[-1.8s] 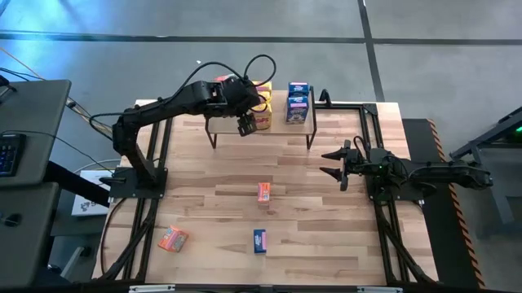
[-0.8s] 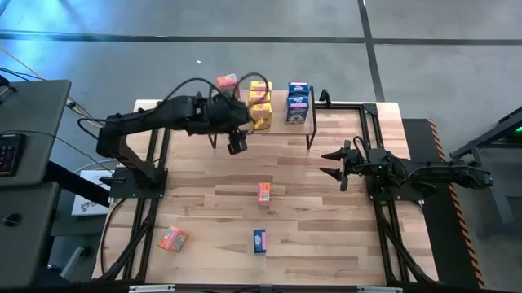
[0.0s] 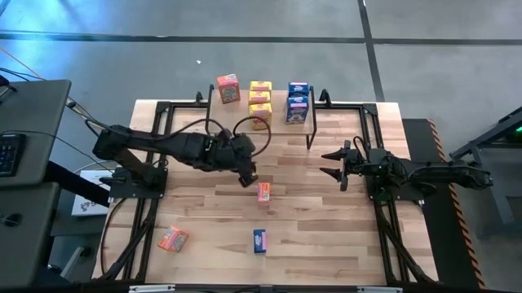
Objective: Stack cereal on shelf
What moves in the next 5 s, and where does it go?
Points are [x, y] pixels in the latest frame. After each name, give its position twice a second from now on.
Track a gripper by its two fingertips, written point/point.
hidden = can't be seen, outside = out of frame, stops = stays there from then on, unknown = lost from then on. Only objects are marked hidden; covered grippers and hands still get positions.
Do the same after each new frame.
robot's left gripper: [247, 147]/[256, 160] [255, 160]/[265, 171] [258, 180]/[268, 189] [251, 203]/[263, 210] [254, 214]/[267, 222] [254, 225]/[267, 233] [255, 227]/[268, 235] [255, 229]/[268, 236] [254, 230]/[266, 237] [256, 231]/[265, 236] [259, 229]/[266, 235]

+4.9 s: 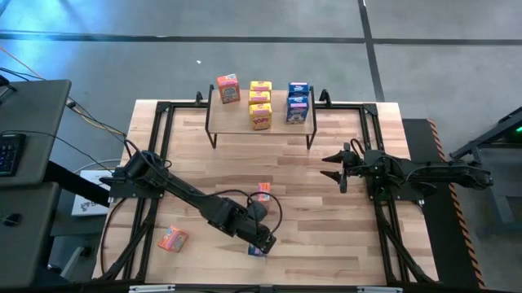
blue cereal box: [259, 245] [262, 242] [270, 234] [279, 225] [288, 213] [293, 204] [297, 195] [297, 185] [295, 181] stops
robot's left gripper: [258, 230]/[265, 236] [263, 225]/[268, 232] [274, 218]/[278, 226] [280, 208]/[283, 216] [288, 197]/[291, 205] [292, 188]/[294, 196] [296, 180]/[298, 188] [296, 171]/[297, 179] stops

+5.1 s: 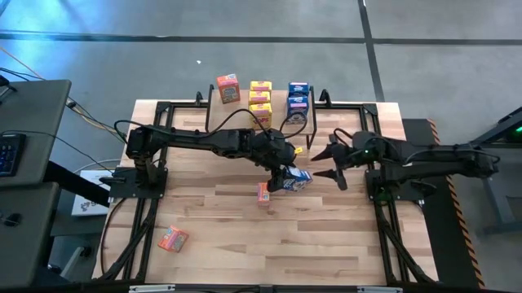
blue cereal box: [295, 179] [294, 179] [294, 179] [295, 179] [295, 177] [295, 177] [294, 176] [291, 170] [293, 154] [302, 131] [305, 128]
robot's left gripper: [295, 167]/[294, 177] [295, 168]/[294, 177] [295, 167]/[295, 177] [297, 167]/[296, 176] [299, 166]/[298, 175] [299, 166]/[299, 175] [302, 162]/[301, 176] [293, 150]/[292, 165] [273, 145]/[273, 160] [260, 148]/[260, 162] [252, 152]/[252, 166]
robot's right gripper: [313, 173]/[311, 160] [305, 178]/[303, 166] [302, 181]/[299, 169] [302, 182]/[299, 171] [302, 180]/[300, 173] [301, 180]/[299, 172] [301, 180]/[299, 171] [299, 174]/[298, 165] [298, 159]/[297, 149] [309, 135]/[309, 125] [311, 133]/[312, 123]

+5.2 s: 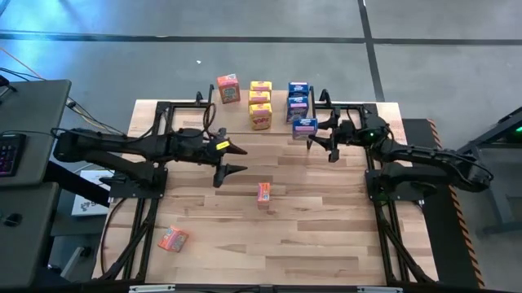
blue cereal box: [305, 129] [300, 127] [300, 127] [300, 126] [299, 126] [297, 126] [295, 125] [295, 123] [294, 122] stops
robot's left gripper: [248, 153]/[248, 167] [231, 159]/[231, 172] [219, 162]/[218, 175] [211, 158]/[211, 172] [207, 155]/[208, 169] stops
robot's right gripper: [309, 135]/[309, 126] [304, 134]/[304, 125] [304, 133]/[305, 124] [304, 133]/[305, 124] [304, 134]/[304, 125] [301, 133]/[302, 125] [300, 131]/[301, 123] [300, 129]/[302, 121] stops

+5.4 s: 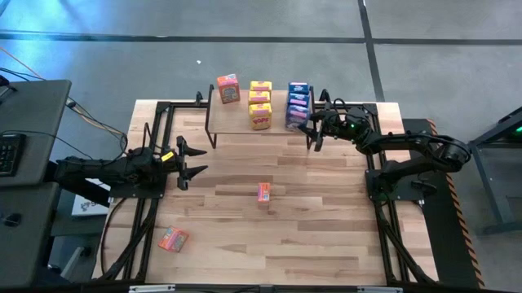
robot's right gripper: [297, 128]/[300, 118] [301, 128]/[304, 119] [306, 132]/[309, 122] [304, 133]/[308, 124] [304, 130]/[309, 121] [305, 126]/[311, 118] [304, 128]/[309, 120] [311, 128]/[316, 119] [311, 140]/[313, 128] [306, 138]/[309, 123] [298, 142]/[301, 127]

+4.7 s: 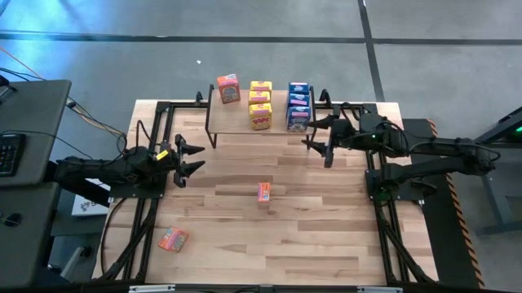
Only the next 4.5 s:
robot's left gripper: [205, 150]/[206, 162] [200, 144]/[199, 155] [196, 136]/[196, 146] [193, 144]/[197, 149] [183, 177]/[192, 183] [175, 203]/[185, 211] [165, 223]/[176, 231] [164, 232]/[176, 239] [166, 233]/[179, 240] [165, 229]/[177, 235]
robot's right gripper: [302, 140]/[305, 125] [298, 142]/[301, 127] [299, 144]/[301, 130] [299, 147]/[302, 132] [300, 148]/[302, 133] [299, 148]/[301, 134] stops

